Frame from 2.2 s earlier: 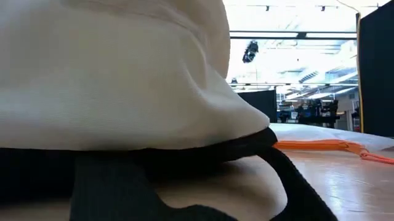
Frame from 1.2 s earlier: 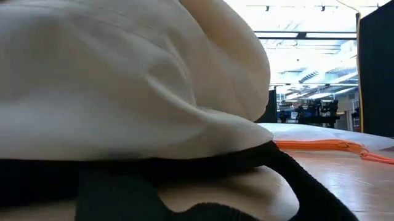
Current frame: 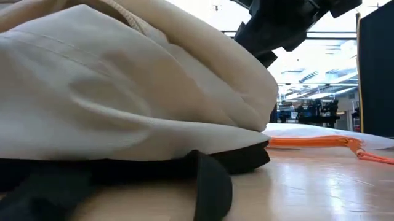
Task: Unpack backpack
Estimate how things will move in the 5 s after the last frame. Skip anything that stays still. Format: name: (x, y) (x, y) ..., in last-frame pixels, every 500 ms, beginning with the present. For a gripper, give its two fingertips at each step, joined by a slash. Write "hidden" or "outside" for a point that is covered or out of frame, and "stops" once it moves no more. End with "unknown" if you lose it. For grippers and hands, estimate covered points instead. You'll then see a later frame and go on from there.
beige backpack with black straps: (114, 95) (114, 95) (114, 95) (114, 95) (110, 97) (108, 100) (120, 95) (129, 89) (130, 89) (128, 91) (121, 97)
left gripper: outside outside outside outside outside (122, 60)/(126, 58) (130, 29)/(133, 26) (129, 8)/(133, 6) (125, 4)/(129, 2) (123, 5)/(126, 4) (123, 14)/(127, 12)
right gripper: (212, 74)/(225, 83) (202, 72)/(214, 79) (192, 74)/(204, 79) (181, 89)/(190, 93) (173, 89)/(180, 92) (164, 70)/(168, 73) (178, 23)/(183, 26) (186, 6)/(191, 9) (184, 3)/(189, 6) (185, 8)/(190, 11) (188, 25)/(194, 29)

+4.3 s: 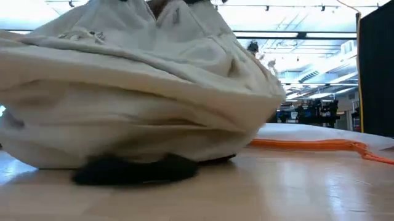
beige backpack with black straps: (130, 89) (123, 95) (116, 101) (111, 106) (111, 106) (107, 112) (94, 109) (86, 101) (86, 117) (102, 98) (122, 93)
left gripper: (122, 1)/(126, 1) (123, 11)/(127, 9) (124, 20)/(128, 17) (120, 27)/(125, 24) (97, 25)/(107, 24) (98, 56)/(112, 54) (88, 68)/(107, 66) (74, 40)/(92, 40) (102, 83)/(110, 80) (62, 55)/(69, 52) outside
right gripper: (183, 1)/(188, 4) (187, 18)/(192, 22) (190, 35)/(196, 40) (192, 47)/(198, 53) (189, 39)/(195, 46) (187, 34)/(193, 42) (185, 32)/(192, 41) (184, 31)/(191, 40) (183, 28)/(190, 37) (183, 6)/(187, 10) (180, 9)/(184, 14)

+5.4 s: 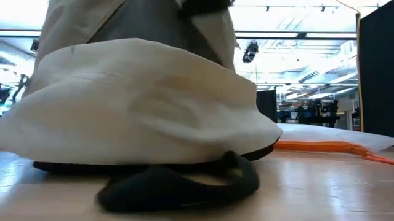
beige backpack with black straps: (139, 89) (131, 77) (130, 88) (130, 100) (134, 104) (139, 102) (139, 106) (135, 116) (134, 123) (136, 118) (139, 115)
left gripper: outside outside outside (142, 55)/(147, 50) (145, 59)/(150, 55) (148, 63)/(152, 59) (137, 70)/(144, 66) (109, 86)/(121, 82) (90, 95)/(109, 92) (102, 75)/(114, 72) (113, 59)/(117, 56)
right gripper: (178, 11)/(183, 17) (183, 33)/(188, 42) (176, 81)/(184, 90) (170, 128)/(181, 138) (173, 127)/(186, 139) (173, 112)/(185, 123) (174, 137)/(186, 148) (190, 138)/(210, 155) (205, 139)/(230, 159) (213, 138)/(235, 159) (220, 130)/(239, 153)

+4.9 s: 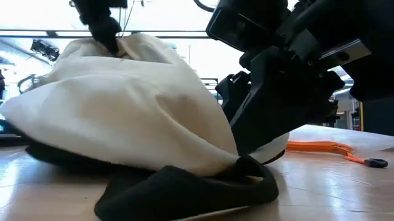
beige backpack with black straps: (139, 114) (142, 120) (142, 117) (141, 116) (139, 115) (139, 116) (138, 118) (142, 120) (149, 119) (156, 118) (160, 118)
left gripper: (114, 55)/(118, 53) (108, 72)/(116, 71) (108, 75)/(116, 74) (115, 57)/(120, 55) (117, 38)/(122, 35) (109, 45)/(128, 41) (77, 95)/(132, 83) (80, 117)/(142, 95) (89, 120)/(146, 99) (104, 120)/(151, 102) (114, 120)/(154, 104)
right gripper: (219, 135)/(237, 158) (225, 110)/(249, 134) (196, 56)/(209, 68) (194, 55)/(210, 70) (190, 58)/(206, 71) (192, 63)/(208, 76) (197, 75)/(212, 87) (206, 107)/(237, 126) (204, 114)/(239, 125) (194, 114)/(234, 123) (194, 113)/(234, 123)

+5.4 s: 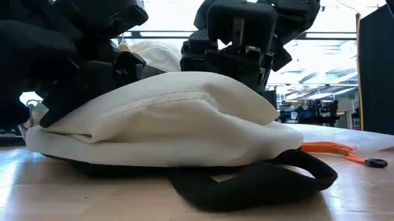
beige backpack with black straps: (160, 118) (165, 114) (151, 109) (133, 104) (114, 98) stops
pink phone: hidden hidden hidden hidden (179, 20) (186, 17) (206, 26) (245, 60) (306, 92) (348, 115) hidden
left gripper: (114, 120)/(154, 104) (142, 117)/(167, 104) (142, 96)/(162, 86) (134, 69)/(153, 63) (126, 43)/(145, 40) (126, 43)/(145, 40) (126, 43)/(145, 40) (114, 49)/(132, 46) (108, 49)/(126, 46) stops
right gripper: (192, 112)/(233, 122) (183, 108)/(216, 115) (182, 81)/(207, 88) (182, 48)/(201, 55) (183, 15)/(194, 23) (182, 26)/(192, 31) (212, 23)/(219, 28) (247, 61)/(252, 63) (310, 83)/(313, 80) (345, 110)/(348, 106) (317, 102)/(320, 100)

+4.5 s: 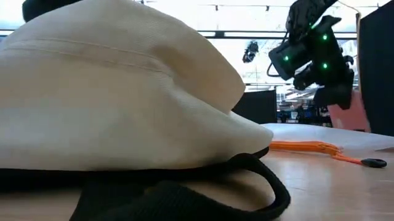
beige backpack with black straps: (114, 98) (114, 98) (114, 98) (114, 98) (112, 106) (116, 109) stops
left gripper: (108, 49)/(126, 46) (106, 47)/(124, 44) outside outside (123, 30)/(136, 29) (139, 21)/(155, 25) (159, 26)/(164, 21) (183, 37)/(187, 30) (199, 50)/(202, 41) (208, 52)/(212, 43) (202, 73)/(210, 65)
right gripper: (345, 110)/(348, 106) (317, 102)/(320, 100) (279, 76)/(289, 84) (234, 37)/(255, 63) (211, 129)/(226, 153) (163, 122)/(168, 128) (214, 66)/(218, 69) (316, 112)/(336, 120) (319, 138)/(348, 157) (303, 141)/(311, 149) (270, 122)/(278, 128)

